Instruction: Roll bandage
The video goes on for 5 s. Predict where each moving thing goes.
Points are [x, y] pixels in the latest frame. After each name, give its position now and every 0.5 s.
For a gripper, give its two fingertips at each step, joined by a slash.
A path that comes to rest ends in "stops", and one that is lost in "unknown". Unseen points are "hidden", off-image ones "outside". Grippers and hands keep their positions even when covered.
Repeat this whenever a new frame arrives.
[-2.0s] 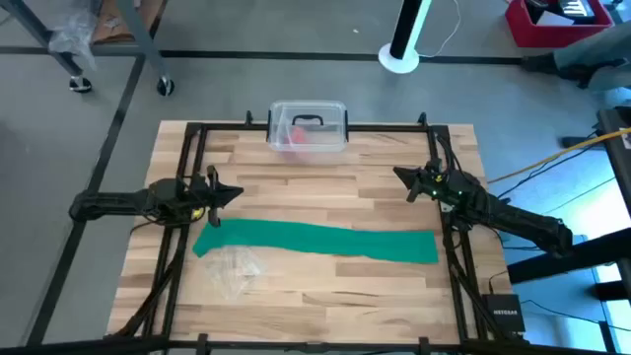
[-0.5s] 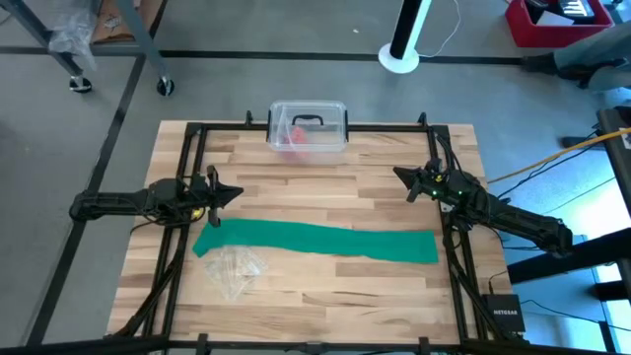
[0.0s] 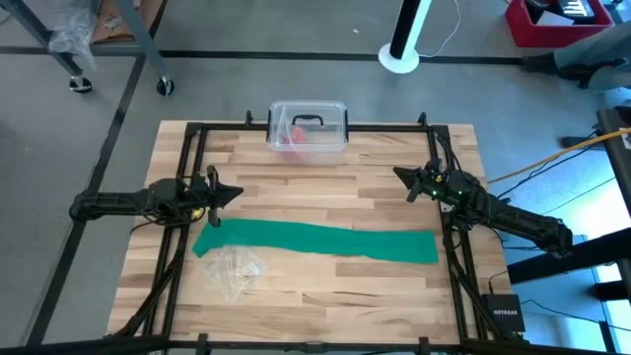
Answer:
robot's left gripper: [245, 191]/[245, 191] [245, 191]/[245, 191] [245, 191]/[245, 191] [238, 182]/[238, 182] [240, 168]/[240, 168] [281, 177]/[281, 177] stops
robot's right gripper: [394, 169]/[394, 169] [394, 169]/[394, 169] [396, 166]/[396, 166] [397, 161]/[398, 161] [399, 159]/[399, 158] [396, 195]/[396, 195] [411, 226]/[414, 223] [422, 256]/[429, 243] [436, 268]/[440, 257] [433, 264]/[436, 254] [429, 259]/[432, 249]

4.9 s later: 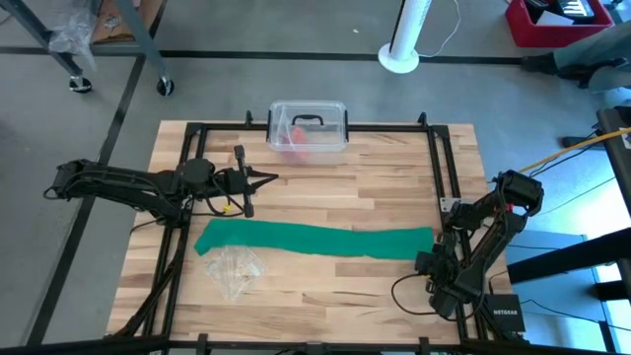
green bandage strip: [315, 240] [314, 239] [314, 239] [314, 238] [314, 237] [314, 236] [304, 236] [290, 235] [278, 232] [273, 232] [271, 232]
robot's left gripper: [279, 176]/[279, 177] [279, 176]/[279, 177] [279, 176]/[279, 177] [279, 177]/[279, 177] [279, 177]/[279, 177] [279, 177]/[279, 177] [279, 177]/[279, 177] [301, 197]/[301, 197] [313, 205]/[312, 208] [318, 206]/[316, 219] [321, 209]/[318, 222]
robot's right gripper: [430, 259]/[433, 249] [425, 257]/[427, 247] [435, 259]/[437, 248] [430, 262]/[432, 251] [430, 254]/[432, 244] [431, 244]/[431, 244] [432, 251]/[432, 251] [371, 224]/[371, 224] [339, 210]/[340, 210] [327, 216]/[327, 216] [322, 219]/[322, 219]

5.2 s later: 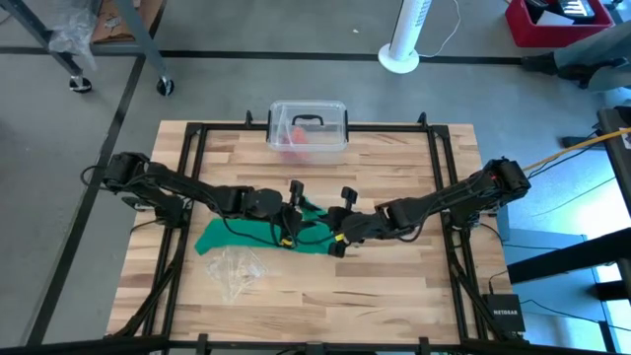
green bandage strip: [271, 233] [270, 234] [269, 235] [263, 233] [257, 232] [255, 233] [255, 234] [255, 234] [259, 235] [267, 236] [268, 240]
robot's left gripper: [321, 211]/[318, 223] [320, 218]/[319, 221] [321, 216]/[321, 219] [308, 227]/[308, 230] [288, 216]/[288, 222] [290, 224]/[289, 230] [290, 227]/[289, 233] [292, 228]/[291, 234] [292, 201]/[292, 217] [273, 189]/[274, 205] [295, 205]/[296, 219]
robot's right gripper: [318, 218]/[318, 218] [317, 220]/[317, 218] [344, 211]/[347, 201] [339, 209]/[341, 198] [330, 211]/[330, 197] [304, 217]/[303, 203] [293, 224]/[291, 210] [290, 222]/[289, 219] [295, 211]/[295, 209] [321, 206]/[321, 205] [320, 222]/[320, 221]

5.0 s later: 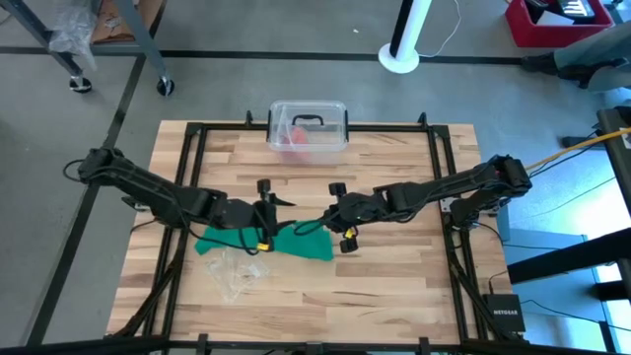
green bandage strip: [268, 240] [268, 240] [268, 240] [268, 240] [268, 240] [270, 241] [272, 236] [276, 229] [279, 224] stops
robot's left gripper: [295, 205]/[296, 219] [293, 210]/[293, 224] [293, 211]/[293, 225] [293, 213]/[293, 227] [293, 215]/[293, 228] [297, 222]/[296, 229] [296, 218]/[296, 218] [298, 202]/[298, 202] [297, 195]/[297, 195] stops
robot's right gripper: [320, 222]/[320, 221] [321, 222]/[321, 221] [319, 223]/[318, 221] [318, 222]/[318, 221] [314, 225]/[314, 224] [313, 224]/[313, 222] [323, 218]/[323, 208] [335, 212]/[335, 198] [327, 221]/[326, 208] [318, 223]/[316, 210] [316, 224]/[315, 215]

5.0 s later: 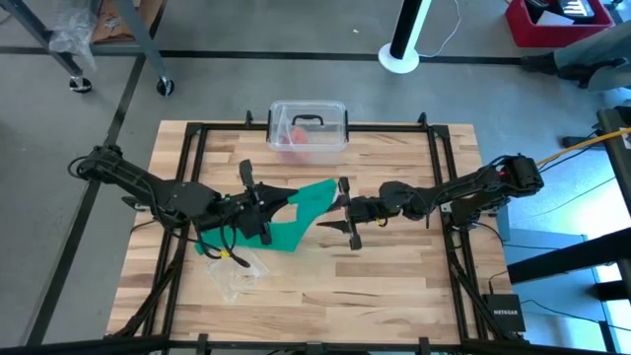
green bandage strip: [278, 222] [276, 217] [270, 214] [260, 176] [265, 172] [286, 211] [287, 228] [285, 230] [283, 233] [284, 229] [286, 227]
robot's left gripper: [297, 193]/[297, 193] [280, 183]/[280, 183] [280, 180]/[280, 180] [239, 141]/[239, 141] [260, 143]/[260, 144] [274, 179]/[274, 179] [276, 212]/[276, 212] [271, 223]/[271, 224] [272, 222]/[272, 222] [273, 213]/[273, 213] [275, 210]/[275, 210]
robot's right gripper: [316, 224]/[315, 215] [318, 214]/[318, 213] [319, 218]/[319, 208] [352, 203]/[351, 186] [358, 203]/[357, 185] [342, 213]/[342, 196] [323, 222]/[323, 206] [310, 227]/[309, 212] [307, 232]/[305, 217] [305, 233]/[304, 228] [305, 234]/[303, 227]

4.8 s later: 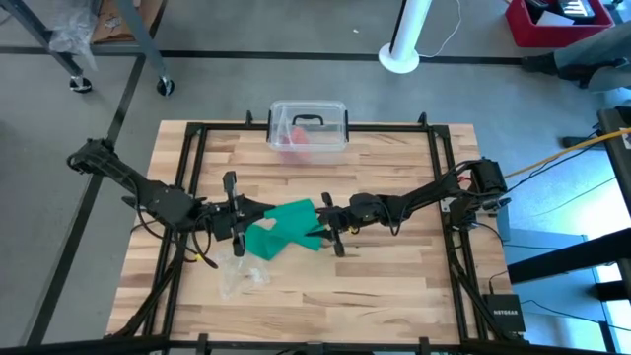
green bandage strip: [286, 228] [286, 226] [288, 230] [290, 233] [295, 235] [303, 198] [304, 194] [306, 202] [307, 208] [308, 207] [307, 225]
robot's left gripper: [275, 210]/[275, 210] [274, 202]/[274, 202] [271, 190]/[271, 190] [274, 188]/[274, 188] [289, 207]/[289, 207] [295, 218]/[295, 218] stops
robot's right gripper: [305, 234]/[304, 229] [305, 239]/[305, 238] [302, 267]/[302, 266] [298, 265]/[298, 265] [301, 245]/[301, 245] [300, 146]/[300, 146] [300, 128]/[302, 124] [292, 165]/[296, 149] [304, 170]/[311, 156] [312, 164]/[320, 149] [318, 180]/[326, 168]

